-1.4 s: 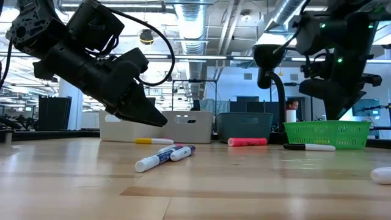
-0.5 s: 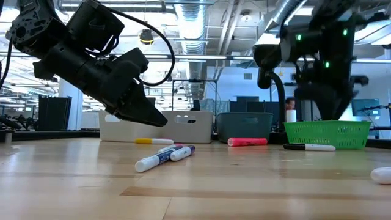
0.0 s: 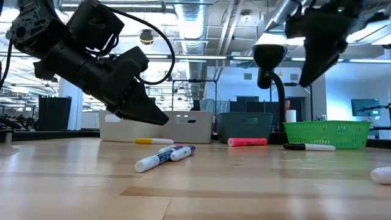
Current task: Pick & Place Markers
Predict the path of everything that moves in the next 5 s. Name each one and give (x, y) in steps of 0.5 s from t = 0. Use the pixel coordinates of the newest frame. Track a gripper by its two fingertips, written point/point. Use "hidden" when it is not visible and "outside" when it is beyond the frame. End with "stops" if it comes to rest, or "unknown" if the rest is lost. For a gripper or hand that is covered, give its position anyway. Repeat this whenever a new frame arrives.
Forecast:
white marker with black cap: (309, 147) (307, 147) (305, 147) (303, 147) (308, 100) (317, 91) (323, 112) hidden hidden hidden hidden
robot's left gripper: (164, 123)/(167, 122) (166, 120)/(169, 118) (168, 118)/(170, 115) (168, 118)/(171, 115) (168, 118)/(171, 115) (168, 118)/(171, 115) (168, 117)/(171, 114) (168, 117)/(171, 114) (168, 117)/(171, 114) (183, 105)/(186, 99) (168, 116)/(171, 111)
robot's right gripper: (301, 85)/(303, 87) (321, 130)/(318, 128) (309, 149)/(305, 146) (300, 148)/(300, 148) (302, 105)/(302, 105) (318, 87)/(319, 87) (320, 118)/(323, 117) (321, 136)/(323, 135) (321, 137)/(325, 135) (309, 109)/(315, 108) (272, 55)/(274, 59)

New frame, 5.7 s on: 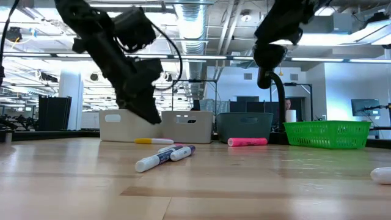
white marker with yellow cap: (154, 141) (155, 141) (154, 141) (147, 141) (143, 141) (143, 141) (143, 141) (135, 141) (136, 141) (166, 118) (181, 101)
robot's left gripper: (154, 123)/(158, 123) (149, 131)/(152, 133) (146, 137)/(148, 140) (153, 137)/(153, 138) (158, 127)/(160, 131) (154, 124)/(162, 125) (140, 132)/(149, 133) (132, 143)/(142, 144) (135, 145)/(138, 146) (172, 124)/(174, 123) (196, 93)/(198, 91)
robot's right gripper: (256, 38)/(256, 46) (260, 6)/(254, 18) (253, 23)/(249, 33) (258, 17)/(252, 29) (257, 18)/(252, 29) (258, 21)/(253, 32) (264, 23)/(258, 35) (265, 23)/(258, 34) (265, 23)/(258, 35) (246, 62)/(241, 68) (216, 78)/(212, 82)

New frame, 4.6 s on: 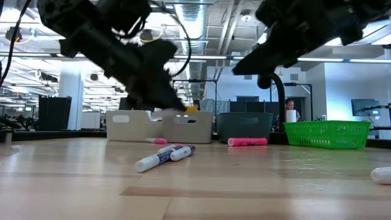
white marker with yellow cap: (173, 112) (183, 98) (186, 92) (187, 89) (188, 86) (198, 93) (235, 98) (300, 91) (318, 105) (327, 114) (330, 118)
robot's left gripper: (182, 112)/(184, 111) (196, 93)/(198, 91) (197, 91)/(198, 89) (198, 89)/(199, 87) (200, 85)/(202, 82) (201, 85)/(203, 80) (194, 86)/(200, 82) (194, 85)/(200, 82) stops
robot's right gripper: (239, 67)/(235, 72) (213, 81)/(209, 84) (211, 86)/(208, 86) (208, 75)/(204, 74) (209, 80)/(206, 79) (210, 82)/(209, 82) (246, 91)/(246, 91) (313, 82)/(314, 82) (329, 94)/(331, 93) (338, 105)/(340, 104) (341, 107)/(343, 106)

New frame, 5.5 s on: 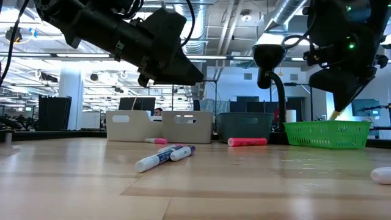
robot's left gripper: (196, 82)/(202, 78) (196, 81)/(202, 77) (197, 80)/(203, 76) (198, 81)/(204, 76) (169, 126)/(171, 130) (165, 129)/(163, 134) (163, 135)/(161, 138) (164, 131)/(160, 137) (162, 126)/(159, 131) (161, 129)/(159, 131) (155, 142)/(155, 142)
robot's right gripper: (339, 109)/(341, 107) (330, 113)/(336, 109) (267, 79)/(271, 79) (279, 25)/(279, 28) (279, 21)/(276, 28) (280, 23)/(277, 30) (280, 23)/(277, 30) stops

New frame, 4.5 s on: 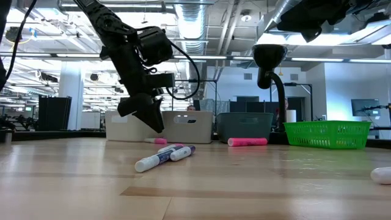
white marker with pink cap: (156, 141) (159, 141) (161, 141) (164, 142) (166, 143) (166, 143) (165, 143) (164, 142) (187, 127) (195, 118) (197, 116)
robot's left gripper: (161, 129)/(159, 131) (155, 142)/(155, 142) (161, 130)/(161, 130) (162, 141)/(162, 141) (173, 117)/(173, 117) (168, 124)/(163, 129) (166, 143)/(159, 147) (163, 145)/(162, 145) (186, 130)/(186, 131) (199, 118)/(199, 119) (201, 116)/(201, 117)
robot's right gripper: (281, 21)/(277, 28) (281, 20)/(277, 27) (282, 19)/(278, 26) (282, 19)/(278, 26) (279, 25)/(275, 32) (251, 39)/(248, 46) (251, 36)/(248, 44) (248, 45)/(246, 52) (222, 108)/(224, 110) (209, 114)/(211, 116) (210, 115)/(211, 116)

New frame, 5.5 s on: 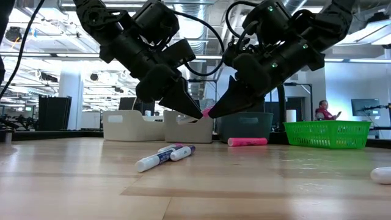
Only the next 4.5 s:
white marker with pink cap: (197, 116) (224, 111) (268, 105) (309, 101) hidden hidden hidden hidden hidden hidden
robot's left gripper: (201, 116)/(201, 117) (204, 112)/(203, 114) (205, 110)/(204, 113) (205, 110)/(206, 112) (205, 110)/(207, 110) (207, 108)/(207, 106) (202, 103)/(205, 100) stops
robot's right gripper: (210, 116)/(211, 116) (220, 122)/(220, 122) (294, 104)/(295, 105) (333, 114)/(335, 114) (331, 128)/(335, 126) (304, 95)/(309, 95) (325, 36)/(317, 45) (390, 38)/(367, 55) outside outside

